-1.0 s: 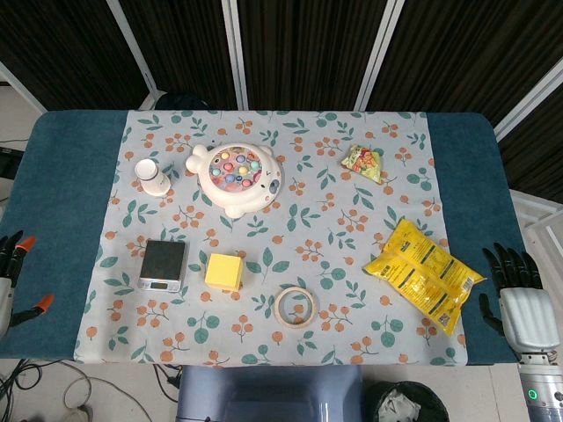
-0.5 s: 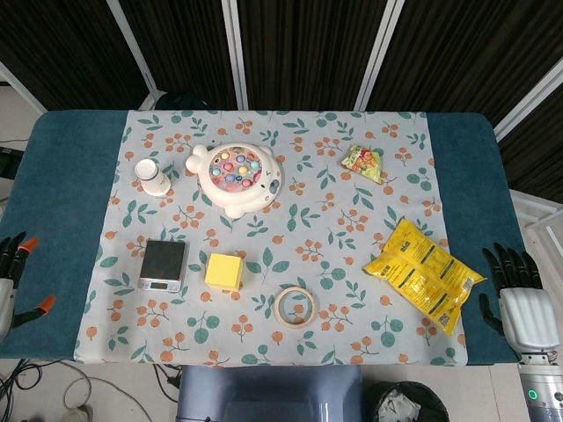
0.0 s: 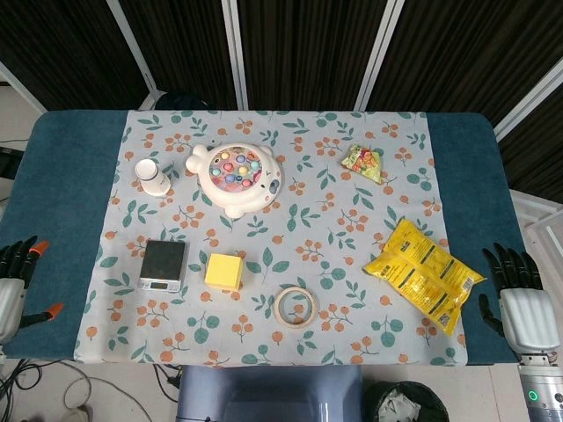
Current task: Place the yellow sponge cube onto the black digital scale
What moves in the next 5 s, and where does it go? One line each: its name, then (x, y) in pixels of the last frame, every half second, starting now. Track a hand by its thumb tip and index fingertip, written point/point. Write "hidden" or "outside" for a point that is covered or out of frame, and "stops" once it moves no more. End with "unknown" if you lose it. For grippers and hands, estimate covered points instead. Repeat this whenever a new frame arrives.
yellow sponge cube: (224, 272) (224, 272) (224, 272) (224, 272) (225, 272) (228, 267) (201, 254) (164, 246) (153, 251) (157, 255) (158, 256)
left robot hand: (62, 304)/(48, 242) (114, 306)/(121, 242) (176, 303)/(201, 246) (207, 300)/(230, 248) (209, 288)/(230, 250) (213, 283)/(234, 247) (187, 270)/(206, 234) (151, 262)/(168, 225) (141, 266)/(156, 229) (145, 271)/(158, 233) (145, 272)/(158, 234)
right robot hand: (483, 295)/(484, 249) (481, 295)/(482, 250) (484, 294)/(486, 248) (491, 292)/(494, 245) (492, 292)/(495, 245) (492, 293)/(496, 247) (489, 293)/(492, 248) (485, 294)/(487, 249) (486, 293)/(489, 248) stops

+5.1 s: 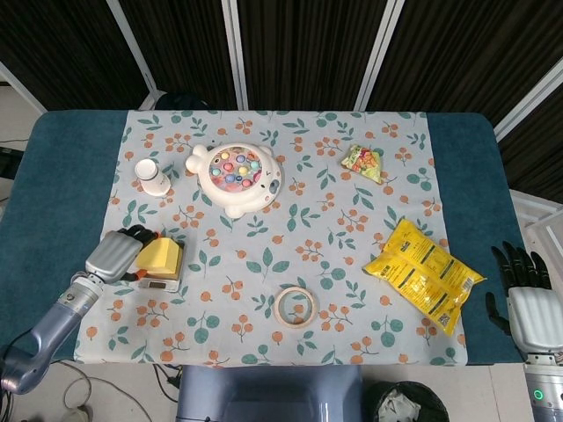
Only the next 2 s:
left robot hand: (145, 272)/(158, 234) (140, 268)/(155, 230) (138, 262)/(154, 221) (122, 256)/(135, 210) (105, 257)/(114, 207)

